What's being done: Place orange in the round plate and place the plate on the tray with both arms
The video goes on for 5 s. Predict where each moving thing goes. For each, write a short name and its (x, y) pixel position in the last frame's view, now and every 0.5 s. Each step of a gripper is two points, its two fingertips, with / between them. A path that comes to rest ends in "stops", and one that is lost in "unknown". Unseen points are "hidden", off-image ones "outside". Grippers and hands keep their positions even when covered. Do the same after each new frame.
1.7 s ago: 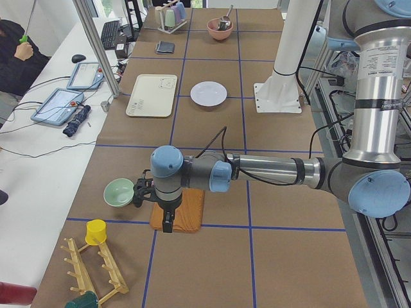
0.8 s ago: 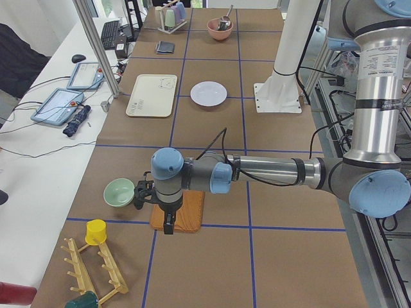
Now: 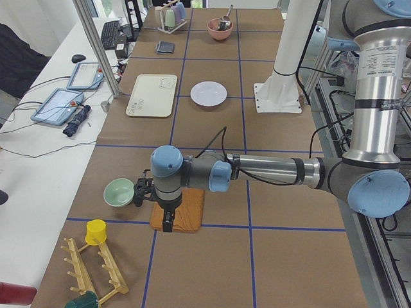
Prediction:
orange: hidden hidden hidden (167, 189) (167, 189) (167, 188) (167, 187) (167, 185) (165, 143) (184, 107) (203, 84)
robot's left gripper: (170, 228)/(173, 205) (169, 201)/(175, 181) (171, 186)/(175, 169) (160, 195)/(165, 178) (163, 194)/(167, 177) (164, 196)/(168, 179) (165, 198)/(169, 182) (165, 193)/(169, 180) (163, 152)/(165, 140) (185, 108)/(183, 98) (207, 89)/(204, 81)

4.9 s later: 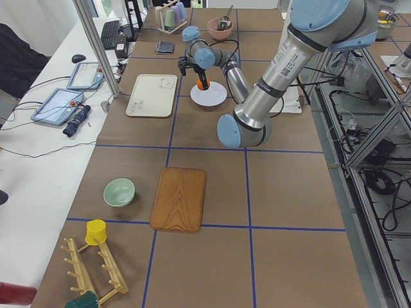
orange: (203, 84) (205, 86) (207, 88) (209, 90) hidden hidden hidden hidden (211, 87) stops
robot's left gripper: (204, 90)/(202, 81) (210, 93)/(207, 84) (211, 97)/(208, 89) (210, 94)/(208, 84) (194, 91)/(191, 79) (173, 101)/(173, 88) (149, 122)/(153, 109) (132, 137)/(137, 123) (134, 151)/(138, 137) (136, 161)/(139, 146) (135, 163)/(139, 148)
robot's right gripper: (201, 3)/outside (200, 4)/outside (200, 4)/outside (200, 3)/outside (196, 4)/(196, 0) (192, 14)/(193, 11) (190, 34)/(192, 33) (190, 57)/(193, 56) (194, 70)/(198, 72) (196, 73)/(199, 76) (198, 77)/(202, 80)

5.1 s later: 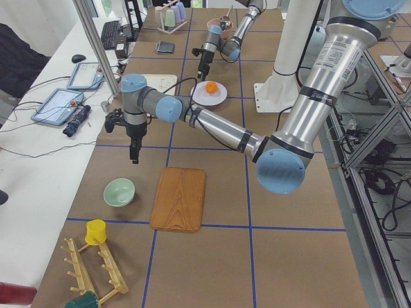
orange: (211, 87) (211, 87) (211, 87) (211, 88) (210, 89) (210, 90) (206, 93) (202, 96) (199, 98) stops
robot's right gripper: (198, 78)/(202, 80) (201, 80)/(205, 83) (202, 83)/(207, 85) (202, 84)/(206, 86) (202, 85)/(205, 87) (202, 86)/(204, 87) (202, 86)/(203, 87) (202, 86)/(202, 86) (201, 85)/(201, 85) stops

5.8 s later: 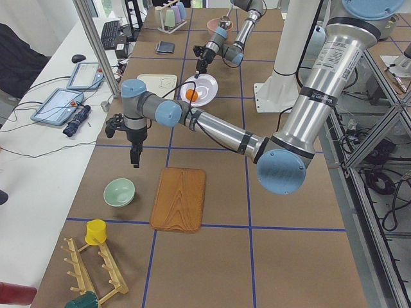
orange: (191, 95) (175, 89) (162, 88) (150, 89) (146, 90) (149, 91) (158, 90) stops
round white plate: (199, 90) (184, 86) (170, 85) (158, 86) (154, 87) (156, 89) stops
robot's left gripper: (136, 167)/(140, 152) (135, 167)/(139, 153) (134, 167)/(138, 153) (134, 167)/(138, 153) (134, 168)/(138, 153) (134, 168)/(138, 154) (135, 169)/(138, 154) (134, 168)/(138, 154) (136, 169)/(139, 154) (142, 174)/(145, 158) (158, 199)/(162, 179)
robot's right gripper: (195, 77)/(195, 78) (184, 72)/(185, 72) (167, 71)/(168, 71) (160, 73)/(160, 73) (159, 76)/(160, 76) (160, 77)/(162, 79) (160, 73)/(168, 76) (168, 59)/(175, 56) (177, 28)/(181, 25) (196, 12)/(196, 6) (203, 3)/outside

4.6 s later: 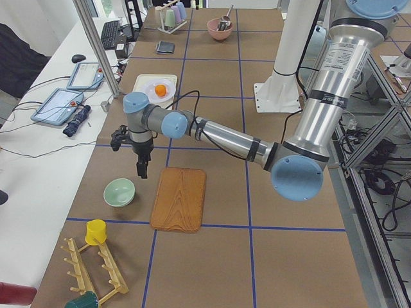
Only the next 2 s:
robot's left gripper: (145, 179)/(149, 163) (166, 205)/(170, 183) (187, 215)/(189, 193) (190, 218)/(191, 195) (190, 219)/(191, 197)

